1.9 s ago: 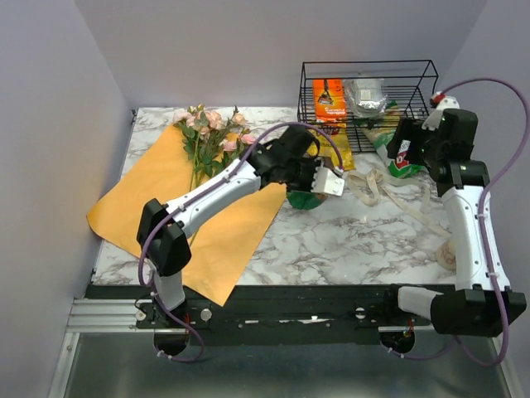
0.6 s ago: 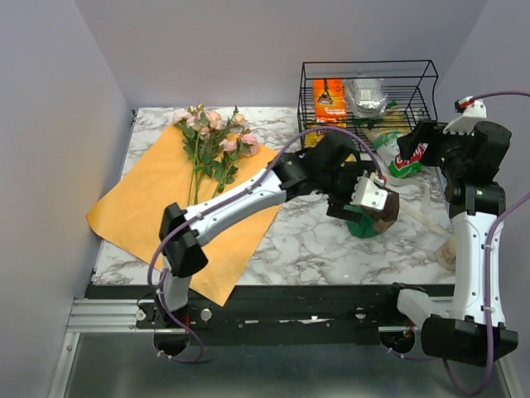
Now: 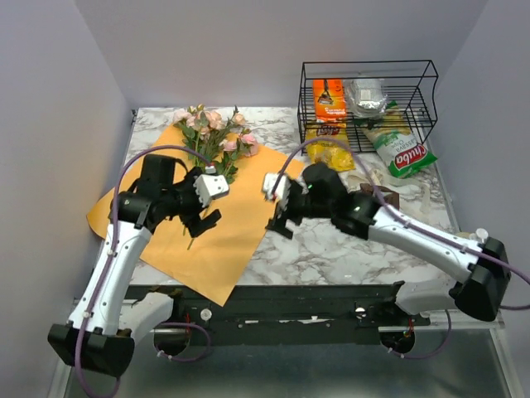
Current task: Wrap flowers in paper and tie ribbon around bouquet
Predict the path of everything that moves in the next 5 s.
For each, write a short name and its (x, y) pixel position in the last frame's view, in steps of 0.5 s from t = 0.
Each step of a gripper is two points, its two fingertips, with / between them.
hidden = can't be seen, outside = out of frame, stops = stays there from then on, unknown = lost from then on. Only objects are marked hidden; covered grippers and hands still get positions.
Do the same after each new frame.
orange wrapping paper: (199, 209) (199, 209) (199, 209) (199, 209) (199, 209) (199, 206) (196, 200) (194, 195) stops
robot's left gripper: (206, 196)/(217, 224) (166, 209)/(187, 221) (180, 206)/(197, 207) (188, 206)/(199, 206) (198, 212)/(206, 211) (200, 206)/(217, 205) (185, 190)/(199, 195) (192, 199)/(200, 217) (199, 220)/(205, 240) (200, 221)/(200, 221) (198, 207)/(198, 207)
robot's right gripper: (265, 226)/(271, 196) (243, 284)/(235, 260) (241, 297)/(229, 276) (229, 294)/(222, 282) (228, 286)/(228, 286) (232, 273)/(232, 273) (231, 247)/(231, 247) (223, 231)/(223, 231) (222, 232)/(222, 232) (221, 231)/(227, 226) (240, 208)/(251, 198)

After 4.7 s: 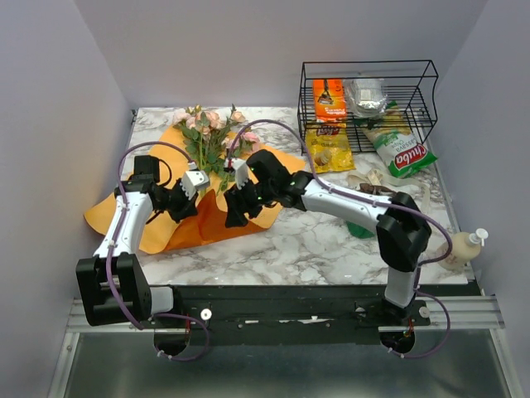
robot's left gripper: (198, 212)/(198, 212) (196, 203)/(196, 203) (199, 203)/(199, 203) (190, 192)/(202, 201) (198, 219)/(200, 220) (180, 236)/(181, 237) (216, 209)/(221, 213) (222, 213)/(227, 216) (224, 212)/(229, 215) stops
robot's right gripper: (227, 224)/(236, 213) (241, 212)/(253, 203) (241, 217)/(243, 216) (245, 228)/(245, 228) (247, 227)/(247, 227) (249, 228)/(249, 228) (251, 227)/(251, 227) (258, 217)/(272, 219) (257, 217)/(270, 225) (262, 215)/(265, 218) (268, 214)/(268, 214)

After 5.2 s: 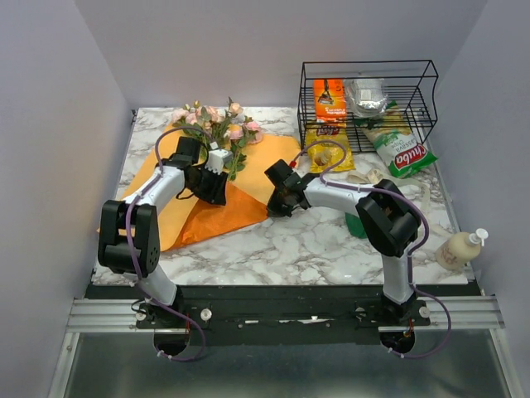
orange wrapping paper: (199, 187) (199, 187) (184, 184) (193, 186) (191, 187) (186, 184) (186, 184) (188, 184) (182, 182) (180, 183) (178, 184)
robot's left gripper: (218, 199)/(225, 203) (206, 209)/(213, 212) (206, 209)/(213, 212) (211, 197)/(219, 201) (233, 211)/(237, 213) (234, 214)/(238, 216) (227, 202)/(235, 206) (195, 204)/(204, 207) (201, 213)/(201, 213) (202, 213)/(202, 213) (185, 191)/(200, 194)
robot's right gripper: (270, 214)/(270, 214) (266, 207)/(266, 207) (231, 192)/(231, 192) (268, 209)/(268, 209) (266, 209)/(266, 209) (249, 200)/(249, 200) (240, 209)/(240, 209) (240, 206)/(240, 206) (218, 198)/(218, 198) (204, 208)/(204, 208) (206, 213)/(206, 213)

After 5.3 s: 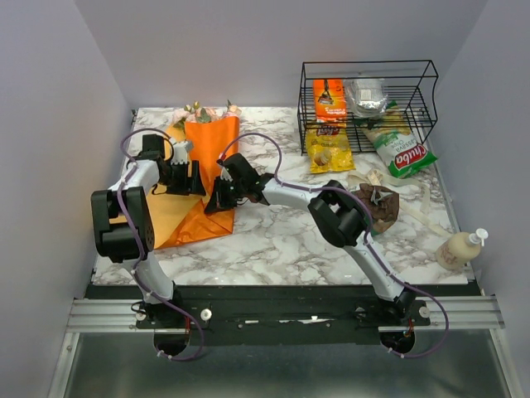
orange wrapping paper: (178, 184) (178, 184) (176, 185) (176, 187) (177, 188) (190, 194) (208, 203) stops
bunch of pink roses: (208, 155) (208, 155) (207, 156) (205, 158) (206, 159) (220, 165) (240, 172) stops
robot's left gripper: (190, 192)/(205, 192) (195, 187)/(208, 186) (200, 189)/(200, 189) (199, 196)/(199, 196) (199, 198)/(199, 198) (211, 203)/(211, 203) (230, 214)/(230, 214) (228, 213)/(231, 214) (221, 209)/(230, 211) (199, 210)/(206, 221) (179, 248)/(183, 267)
robot's right gripper: (206, 213)/(206, 213) (205, 213)/(205, 213) (203, 216)/(210, 215) (228, 184)/(243, 187) (222, 195)/(229, 199) (237, 208)/(237, 208) (258, 221)/(259, 222) (251, 212)/(256, 211) (234, 239)/(234, 239) stops

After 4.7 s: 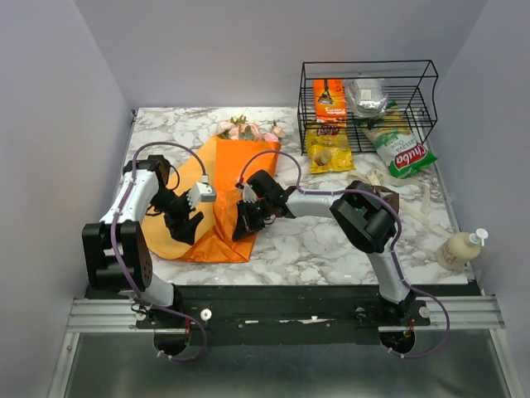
robot's left gripper: (189, 227)/(194, 243) (176, 255)/(179, 268) (172, 261)/(172, 261) (166, 240)/(172, 254) (215, 220)/(219, 226) (214, 225)/(218, 227) (214, 225)/(218, 228) (214, 225)/(218, 228) (214, 221)/(220, 224) (216, 217)/(225, 223) (201, 248)/(198, 265)
robot's right gripper: (234, 239)/(234, 239) (234, 238)/(234, 238) (235, 237)/(235, 237) (235, 237)/(235, 237) (233, 235)/(233, 235) (236, 230)/(236, 230) (268, 189)/(268, 189) (272, 185)/(276, 187) (230, 219)/(230, 219) (230, 237)/(230, 237) (231, 235)/(231, 235)

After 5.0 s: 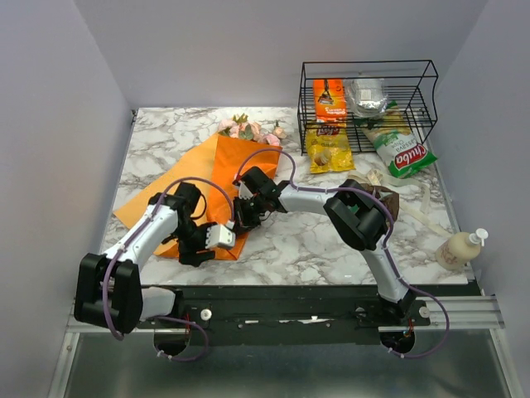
orange wrapping paper: (204, 199) (204, 194) (204, 189) (208, 188) (214, 187) (221, 187) (224, 184) (225, 182) (217, 184) (209, 189) (207, 191)
robot's left gripper: (201, 248)/(198, 265) (188, 249)/(183, 267) (186, 249)/(186, 249) (194, 236)/(194, 236) (207, 242)/(207, 242) (217, 244)/(217, 244) (235, 234)/(224, 246) (236, 204)/(232, 228) (235, 200)/(239, 214) (201, 142)/(225, 154) (114, 218)/(139, 203)
robot's right gripper: (231, 235)/(231, 235) (230, 233)/(230, 233) (224, 227)/(224, 227) stops

